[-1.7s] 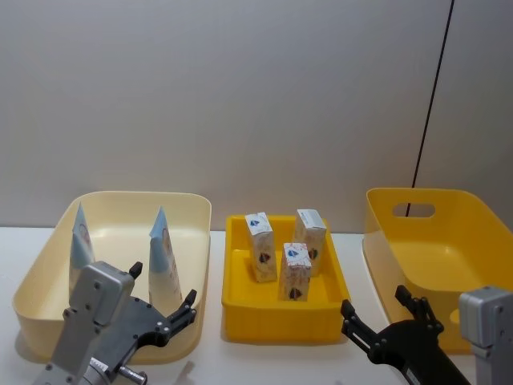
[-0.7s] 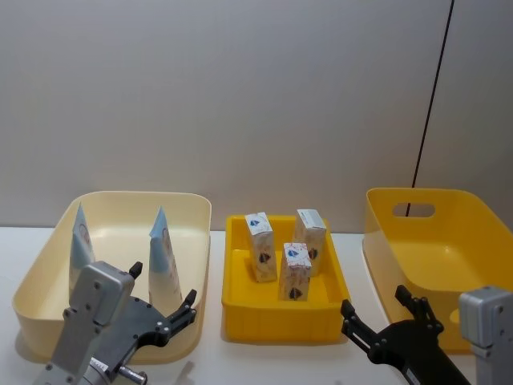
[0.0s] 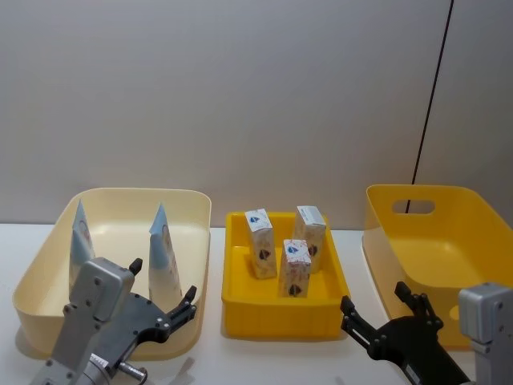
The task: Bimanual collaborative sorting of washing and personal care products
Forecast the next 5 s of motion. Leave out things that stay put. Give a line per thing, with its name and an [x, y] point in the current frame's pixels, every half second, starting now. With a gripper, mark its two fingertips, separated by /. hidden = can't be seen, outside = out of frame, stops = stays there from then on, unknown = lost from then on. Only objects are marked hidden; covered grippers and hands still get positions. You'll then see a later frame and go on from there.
blue and white tube: [164, 262] [164, 262] [164, 262] [164, 262] [164, 262] [165, 262] [168, 263] [168, 256] [169, 225] [189, 199] [226, 205]
robot's left gripper: [139, 263]/[191, 290] [125, 261]/[178, 285] [122, 256]/[173, 277] [126, 251]/[176, 270] [131, 239]/[180, 256] [145, 231]/[186, 245] [160, 232]/[178, 238] [162, 230]/[170, 232] [155, 187]/[163, 189] [177, 154]/[185, 157] [230, 164]/[237, 167]

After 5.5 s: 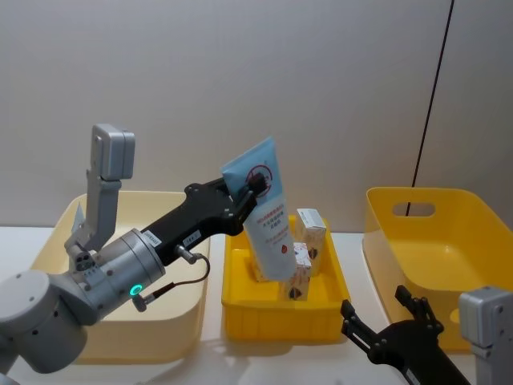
blue and white tube: [262, 210] [267, 210] [271, 209] [271, 209] [271, 209] [271, 209] [272, 210] [314, 202] [371, 190] [453, 179] [497, 189]
robot's left gripper: [255, 171]/[261, 175] [262, 173]/[269, 176] [264, 173]/[271, 177] [265, 173]/[271, 177] [265, 173]/[271, 177] [265, 173]/[271, 177] [261, 168]/[281, 180] [253, 164]/[289, 185] stops
robot's right gripper: [345, 303]/[398, 287] [339, 291]/[390, 275] [311, 267]/[359, 249] [284, 255]/[329, 232] [259, 250]/[304, 222] [254, 243]/[286, 223] [256, 241]/[283, 223] [290, 230]/[314, 217] [358, 209]/[381, 200] [437, 191]/[463, 185] [490, 202]/outside

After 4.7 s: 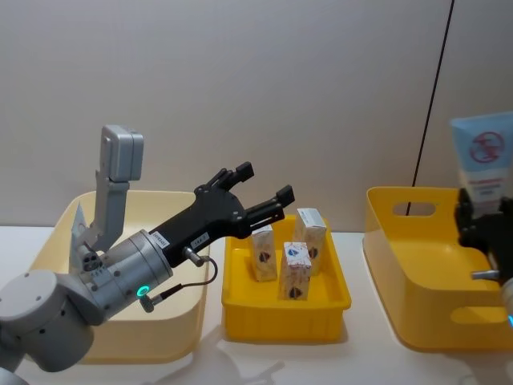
blue and white tube: [486, 178] [505, 196] [499, 215] [492, 257] [491, 275] [492, 277] stops
robot's left gripper: [251, 163]/[290, 186] [251, 163]/[291, 186] [251, 163]/[291, 186] [251, 163]/[291, 186] [251, 163]/[290, 186] [251, 163]/[291, 186] [251, 163]/[290, 186] [240, 179]/[281, 202] [207, 213]/[252, 238] [172, 242]/[221, 268] [143, 261]/[194, 288]
robot's right gripper: [467, 191]/[494, 187] [493, 209]/outside [485, 223]/outside [469, 229]/outside [466, 231]/outside [466, 215]/outside [468, 179]/outside [454, 184]/outside [394, 243]/[449, 234] [347, 299]/[401, 284] [344, 302]/[398, 286]

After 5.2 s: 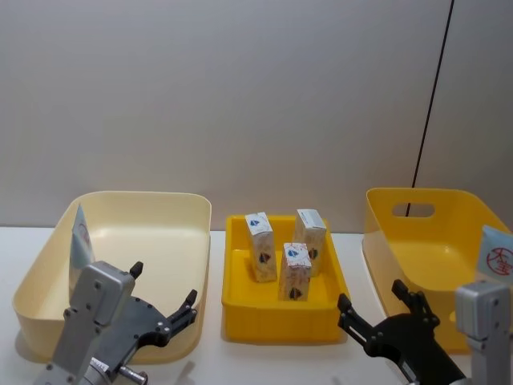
pink patterned carton: [295, 271] [295, 271] [295, 271] [295, 271] [294, 271] [294, 265] [311, 238] [363, 197] [424, 185] [448, 206] [453, 231]
robot's right gripper: [342, 297]/[395, 282] [323, 278]/[374, 264] [297, 266]/[346, 253] [279, 265]/[326, 252] [273, 263]/[310, 254] [282, 257]/[301, 253] [296, 223]/[316, 219] [358, 169]/[380, 167] [430, 162]/[455, 162] [445, 183]/[470, 183] [454, 213]/[478, 214]

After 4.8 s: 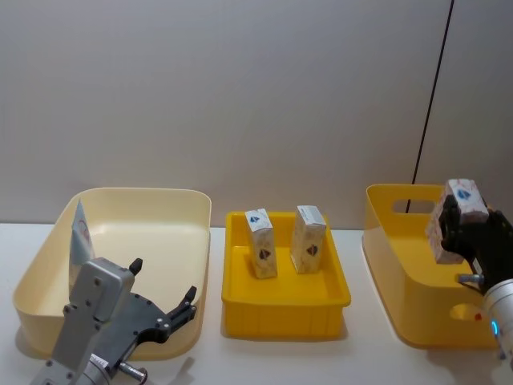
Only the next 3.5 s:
pink patterned carton: [455, 221] [450, 244] [444, 267] [438, 286] [434, 289] stops
robot's right gripper: [452, 203]/[476, 203] [454, 226]/[478, 227] [440, 234]/[489, 235] [431, 230]/[488, 230] [421, 222]/[478, 220] [376, 265]/[431, 255] [345, 303]/[398, 287] [345, 303]/[398, 287]

